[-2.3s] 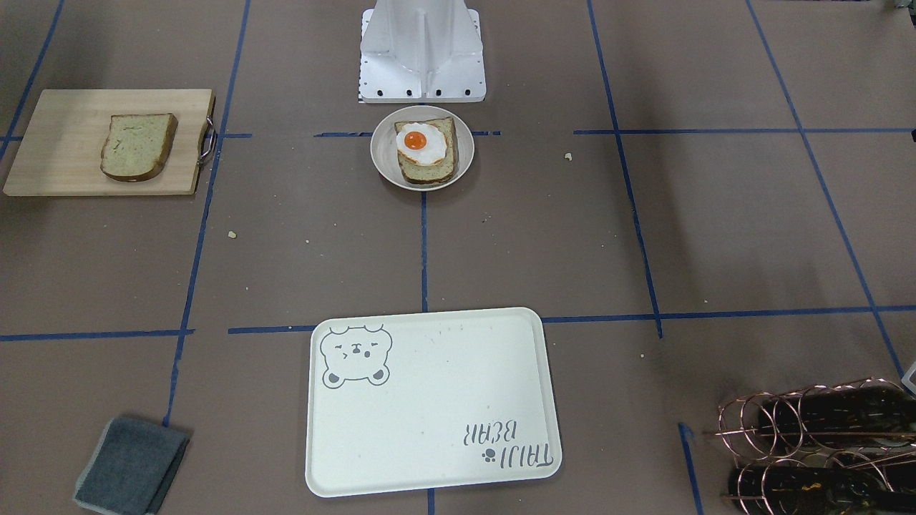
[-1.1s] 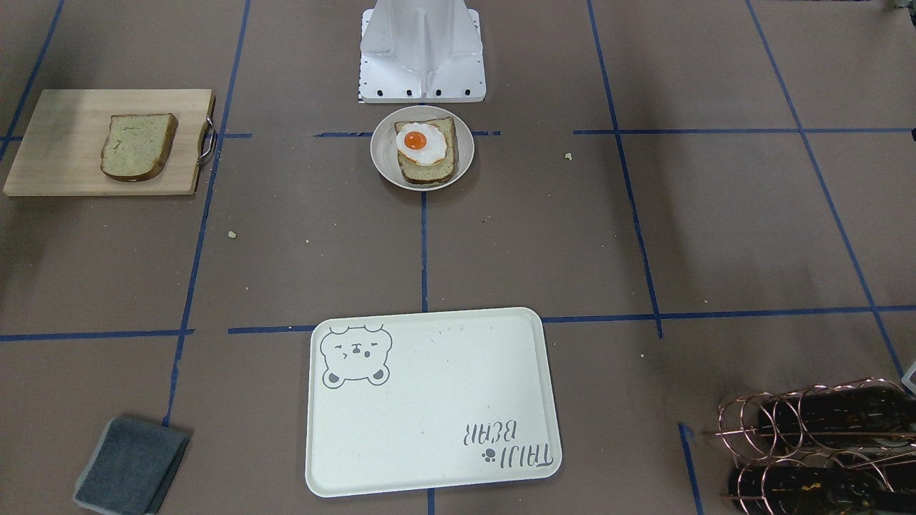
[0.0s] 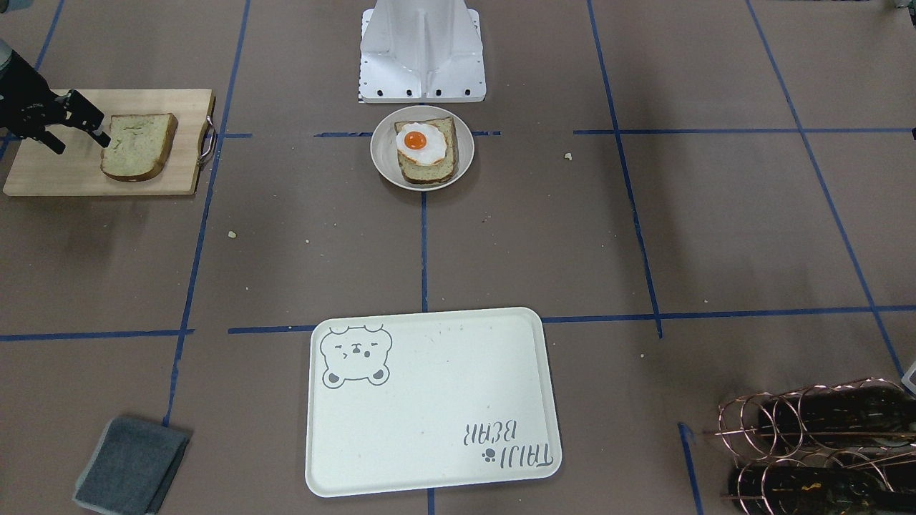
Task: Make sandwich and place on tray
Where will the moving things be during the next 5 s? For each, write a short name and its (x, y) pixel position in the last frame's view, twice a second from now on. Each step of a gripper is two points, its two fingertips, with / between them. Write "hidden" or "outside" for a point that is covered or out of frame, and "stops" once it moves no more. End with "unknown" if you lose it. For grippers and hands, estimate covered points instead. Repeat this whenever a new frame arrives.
plain bread slice: (137, 146) (137, 146) (140, 145) (144, 145) (147, 145) (161, 132) (211, 131) (284, 137) (338, 138) (391, 139) (429, 141)
robot's right gripper: (107, 145)/(64, 151) (118, 148)/(82, 153) (118, 151)/(88, 155) (124, 150)/(99, 155) (117, 150)/(114, 151) (125, 137)/(123, 138) (167, 126)/(165, 127) (262, 138)/(260, 139) (374, 131)/(372, 132) (406, 135)/(404, 136) (408, 139)/(400, 143)

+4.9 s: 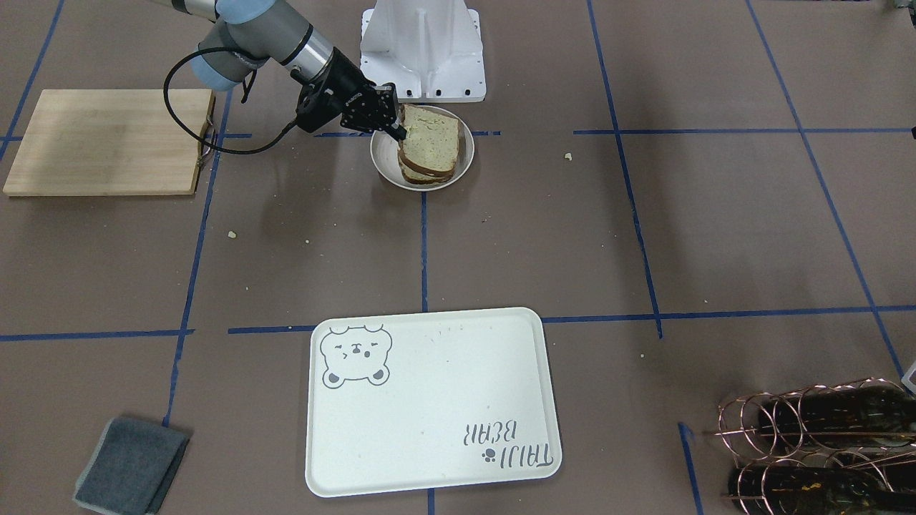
plain bread slice: (429, 140) (429, 143) (428, 145) (428, 146) (428, 146) (428, 146) (428, 146) (427, 146) (424, 145) (422, 145) (421, 169)
round white plate: (422, 147) (422, 147) (422, 147) (422, 147) (422, 147) (422, 147) (422, 147) (421, 147) (419, 147) (417, 146) (417, 170)
bread slice with fried egg: (425, 150) (425, 150) (425, 150) (425, 150) (425, 150) (425, 150) (425, 150) (424, 150) (423, 149) (421, 148) (422, 171)
robot's left gripper: outside/(915, 137) outside outside outside (860, 214)/(802, 180) (696, 197)/(651, 167) (566, 148)/(528, 128) (500, 147)/(484, 142) (481, 156)/(467, 152) (470, 152)/(459, 148) (462, 148)/(460, 147)
robot's right gripper: (406, 138)/(404, 140) (405, 134)/(378, 144) (341, 166)/(295, 167) (206, 207)/(149, 211) (8, 193)/outside outside outside stops

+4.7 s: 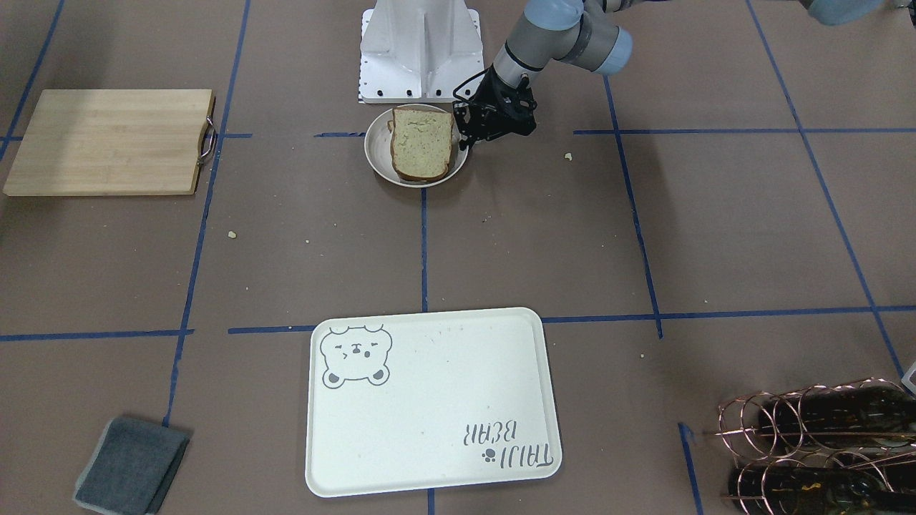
plain bread slice: (421, 145) (422, 188) (423, 231) (423, 277) (421, 340) (422, 378) (428, 383) stops
round white plate: (417, 146) (417, 188) (418, 230) (419, 275) (419, 337) (420, 374) stops
bread slice with fried egg: (421, 147) (422, 189) (424, 231) (425, 276) (423, 339) (423, 376) stops
robot's left gripper: (465, 150)/(459, 148) (461, 148)/(459, 147) (475, 189)/(473, 188) (480, 283)/(477, 283) (476, 355)/(473, 355) (481, 368)/(479, 368) (506, 375)/(466, 366) (572, 336)/(515, 317) (731, 266)/(666, 241) outside/(865, 204) outside

